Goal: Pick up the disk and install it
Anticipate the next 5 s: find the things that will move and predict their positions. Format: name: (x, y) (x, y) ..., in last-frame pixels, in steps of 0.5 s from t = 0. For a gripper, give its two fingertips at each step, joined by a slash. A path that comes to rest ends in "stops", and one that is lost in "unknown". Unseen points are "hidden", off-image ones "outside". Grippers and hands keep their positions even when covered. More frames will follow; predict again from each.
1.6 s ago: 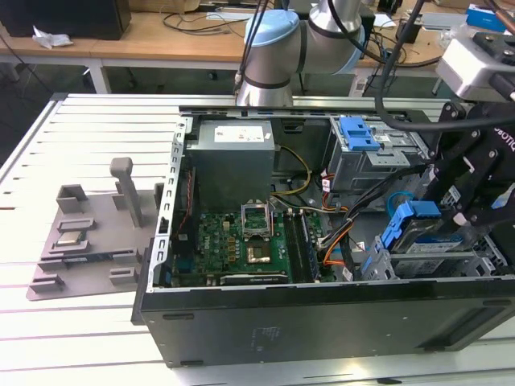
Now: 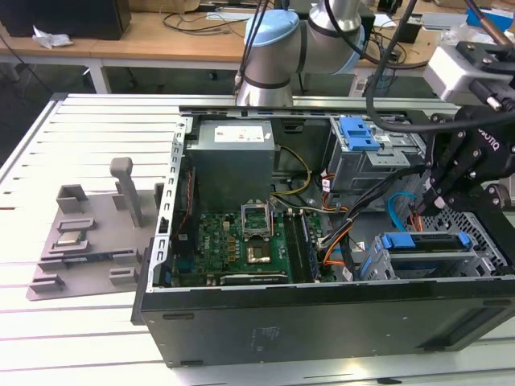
gripper: (427, 210)/(427, 211) (435, 214)/(435, 214) (444, 214)/(444, 214) (444, 214)/(444, 214) (444, 214)/(444, 215) (440, 207)/(448, 221) (437, 190)/(444, 202) (432, 183)/(439, 195) (429, 188)/(436, 200) (430, 192)/(437, 203) (432, 194)/(435, 200)

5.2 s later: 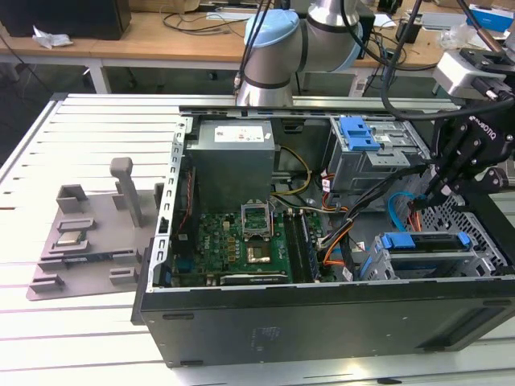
red and orange power cable: (414, 216) (415, 217) (416, 218) (418, 219) (421, 220) (424, 221) (426, 222) stops
gripper: (432, 196)/(435, 199) (432, 196)/(435, 199) (436, 201)/(438, 205) (439, 207)/(441, 211) (440, 211)/(443, 215) (443, 219)/(446, 223) (445, 224)/(448, 228) (446, 226)/(448, 230) (445, 226)/(447, 230) stops

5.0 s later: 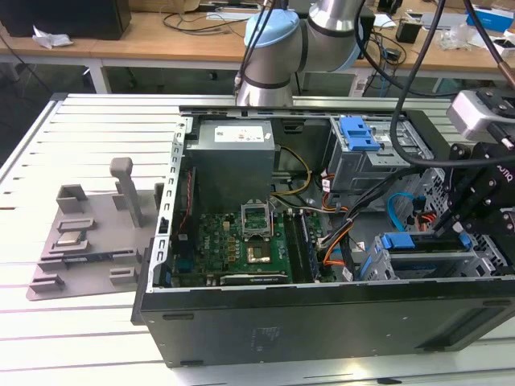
gripper: (443, 229)/(446, 234) (443, 229)/(445, 234) (447, 219)/(452, 228) (459, 206)/(459, 207) (462, 202)/(462, 202) (462, 202)/(463, 202) (451, 194)/(459, 207) (427, 191)/(434, 204) (416, 196)/(423, 208) (418, 200)/(420, 204) (419, 203)/(421, 207)

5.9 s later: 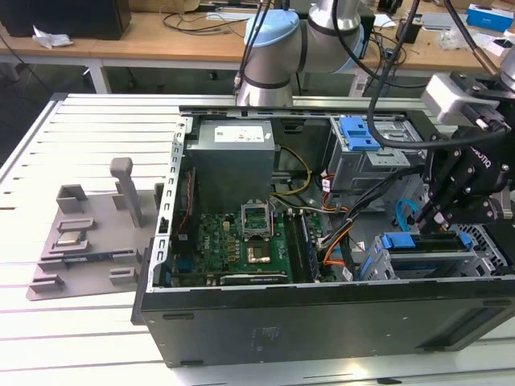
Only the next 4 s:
gripper: (426, 221)/(428, 225) (429, 224)/(431, 228) (430, 226)/(433, 230) (431, 227)/(433, 231) (431, 230)/(433, 234) (431, 226)/(436, 235) (437, 214)/(441, 221) (443, 208)/(444, 208) (445, 206)/(445, 206)

